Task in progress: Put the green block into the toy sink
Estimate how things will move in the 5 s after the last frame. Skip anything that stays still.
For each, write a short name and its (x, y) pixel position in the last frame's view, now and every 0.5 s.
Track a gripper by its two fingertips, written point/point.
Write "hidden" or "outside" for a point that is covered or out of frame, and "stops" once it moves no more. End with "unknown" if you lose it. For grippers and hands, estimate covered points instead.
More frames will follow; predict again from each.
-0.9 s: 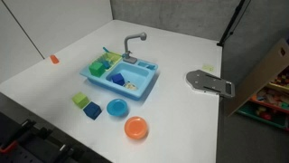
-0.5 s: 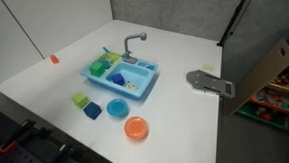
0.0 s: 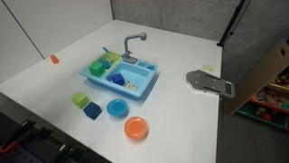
green block: (97, 69) (97, 69) (97, 69) (97, 69) (97, 69) (97, 69) (97, 69) (97, 69) (97, 69) (102, 67) (117, 62)
gripper: outside (49, 4)/(27, 4) (75, 31)/(56, 28) (86, 54)/(70, 50) (87, 57)/(71, 52) (94, 60)/(78, 56) (97, 66)/(82, 63) (100, 69)/(86, 65) (101, 70)/(90, 68) (105, 68)/(97, 66) (121, 62)/(113, 60)

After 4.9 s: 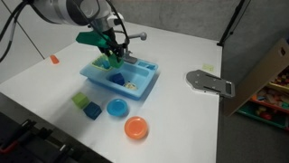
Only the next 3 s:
green block: (116, 61) (126, 69) (136, 77) stops
gripper: (119, 62)/(111, 60) (131, 68)/(124, 65) (138, 74)/(127, 70) (131, 64)/(117, 59) (114, 49)/(99, 45) (93, 28)/(75, 26) (69, 7)/(49, 6)

